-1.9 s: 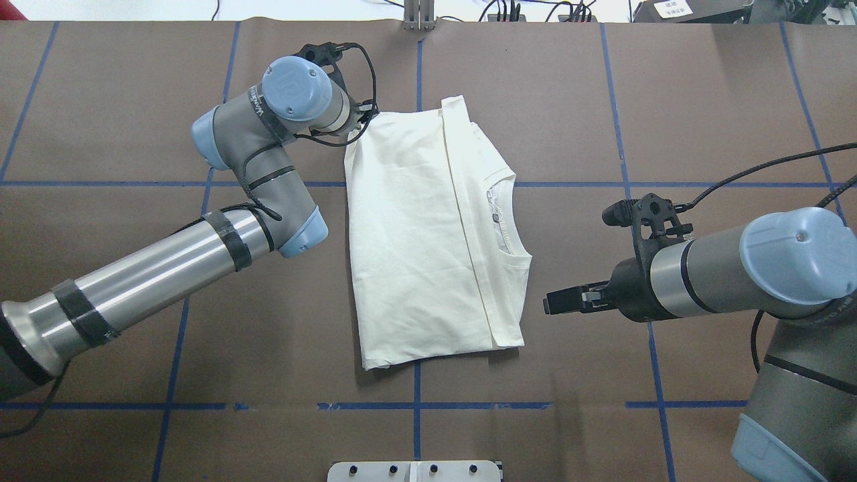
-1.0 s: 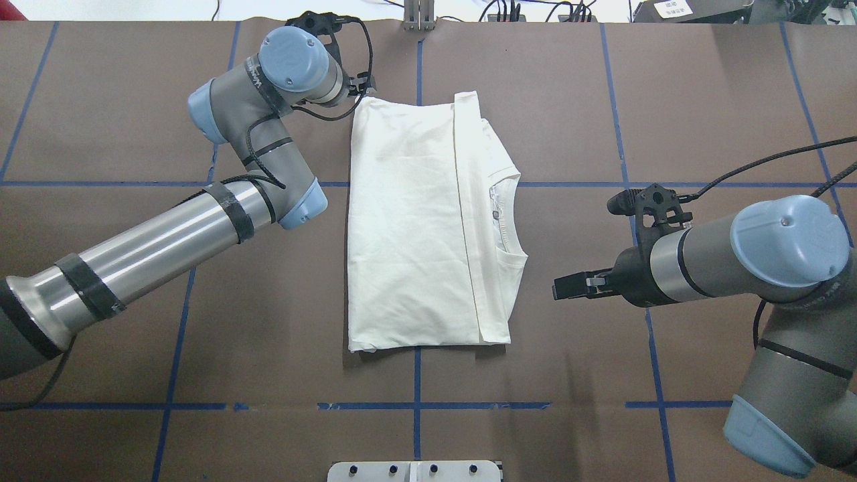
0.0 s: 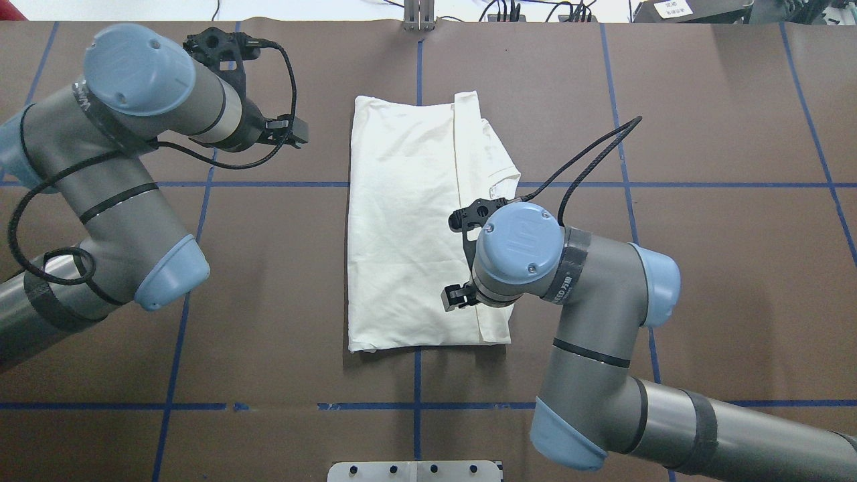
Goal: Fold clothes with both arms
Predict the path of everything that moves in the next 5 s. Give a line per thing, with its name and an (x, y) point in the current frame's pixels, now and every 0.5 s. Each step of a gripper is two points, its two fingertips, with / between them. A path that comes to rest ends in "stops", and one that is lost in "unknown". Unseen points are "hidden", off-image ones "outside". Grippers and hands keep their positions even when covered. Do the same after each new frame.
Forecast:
robot's left gripper: (244, 145)/(298, 143) (245, 159)/(300, 158) (251, 168)/(304, 166) (252, 169)/(306, 167) (254, 171)/(307, 168) (259, 175)/(313, 171) (263, 177)/(317, 173) stops
robot's right gripper: (463, 302)/(514, 287) (459, 314)/(508, 299) (470, 325)/(518, 309) (475, 328)/(523, 312) (479, 329)/(527, 313) (492, 321)/(540, 305) (522, 305)/(570, 289) (538, 284)/(588, 266) (479, 250)/(528, 234) (473, 267)/(520, 250) (482, 280)/(529, 263)

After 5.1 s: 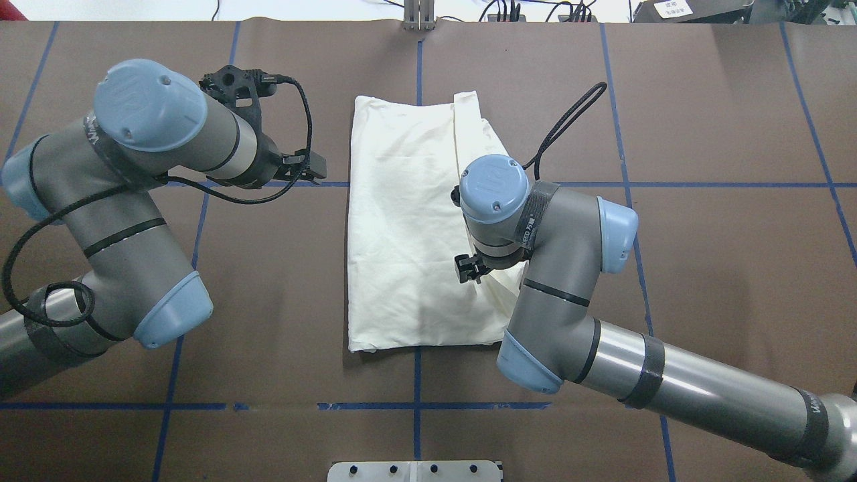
robot's left gripper: (265, 181)/(318, 177) (267, 180)/(321, 176) (269, 182)/(323, 178) (277, 196)/(330, 189) (330, 301)/(381, 282) (344, 343)/(389, 324) (345, 345)/(384, 328) (347, 342)/(379, 327) (351, 341)/(375, 330) (364, 337)/(365, 337) (365, 338)/(365, 337)
robot's right gripper: (485, 280)/(531, 264) (502, 267)/(549, 252) (547, 243)/(595, 230) (525, 211)/(576, 199) (508, 212)/(561, 203) (509, 214)/(562, 206) (509, 214)/(563, 206) (509, 214)/(563, 206) (510, 214)/(563, 206) (508, 214)/(562, 208) (482, 248)/(538, 254)

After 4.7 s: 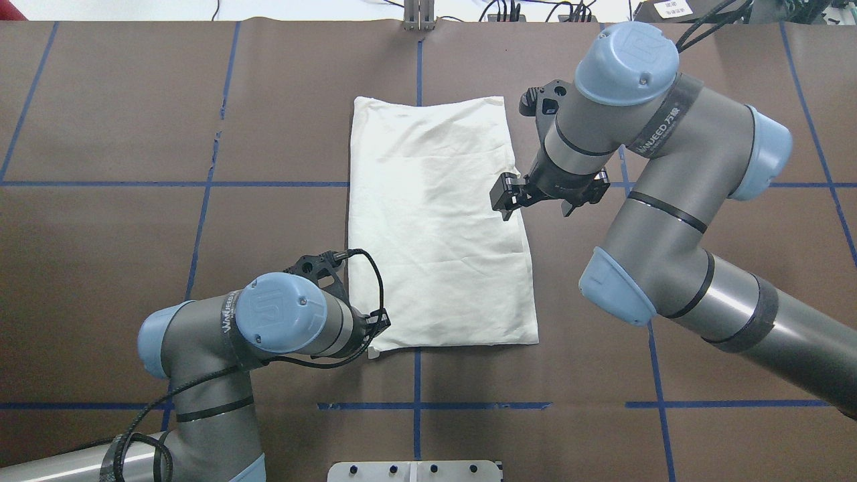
white t-shirt: (437, 226) (437, 227) (437, 228) (437, 228) (437, 228) (437, 229) (437, 230) (433, 239) (422, 274) (414, 302) (416, 270)
robot's left gripper: (365, 338)/(366, 337) (364, 337)/(365, 337) (364, 338)/(365, 337) (364, 337)/(365, 337) (364, 337)/(365, 337) (364, 336)/(365, 336) (364, 336)/(365, 336) (365, 337)/(366, 337) (345, 385)/(346, 385) (348, 420)/(349, 420) (337, 324)/(338, 324)
robot's right gripper: (504, 219)/(559, 215) (471, 268)/(525, 281) (475, 305)/(522, 329) (481, 316)/(526, 342) (485, 319)/(527, 343) (492, 326)/(515, 339) (497, 330)/(499, 331) (489, 323)/(490, 324) (472, 363)/(474, 364) (463, 381)/(465, 382) (475, 299)/(476, 300)

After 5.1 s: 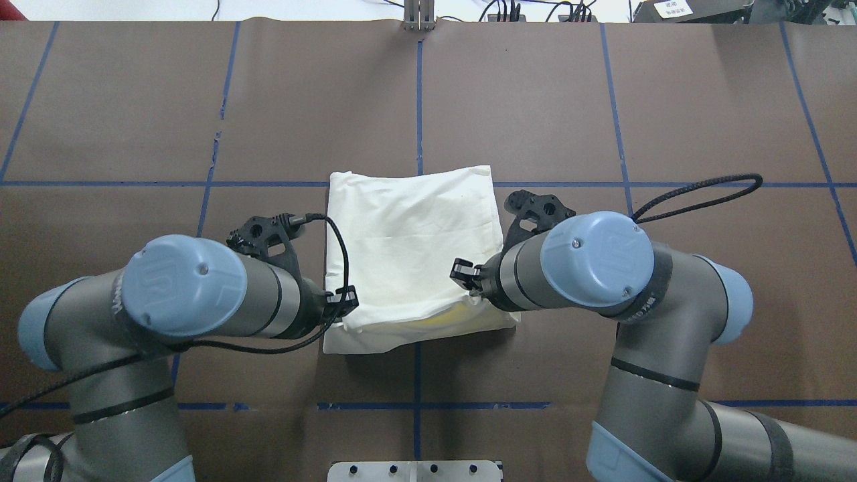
white t-shirt: (416, 262) (417, 240) (416, 221) stops
robot's left gripper: (337, 302)/(338, 302) (336, 220)/(337, 220) (342, 188)/(343, 188) (310, 145)/(344, 132) (285, 134)/(330, 117) (274, 140)/(320, 122) (268, 145)/(314, 127) (270, 146)/(316, 128) (258, 165)/(303, 148) (300, 220)/(344, 200) (348, 262)/(393, 242)
robot's right gripper: (473, 281)/(475, 281) (457, 202)/(459, 203) (454, 172)/(456, 173) (458, 140)/(489, 150) (429, 164)/(476, 176) (430, 187)/(477, 190) (449, 163)/(494, 159) (476, 133)/(521, 126) (502, 99)/(548, 89) (556, 71)/(603, 62) (589, 61)/(636, 53)

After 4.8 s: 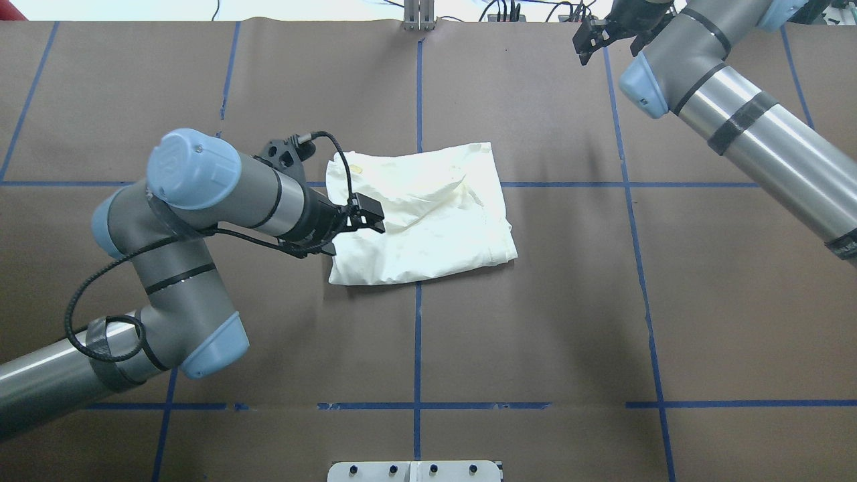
robot's left gripper: (338, 250)/(383, 230) (352, 268)/(394, 249) (346, 270)/(387, 252) (345, 265)/(386, 247) (296, 219)/(338, 201) (163, 166)/(213, 162) outside/(20, 140) outside outside outside outside
robot's right gripper: (584, 62)/(631, 54) (591, 60)/(638, 52) (590, 58)/(637, 50) (593, 59)/(640, 52) (644, 65)/(692, 59) (756, 83)/(807, 71) outside outside outside outside outside

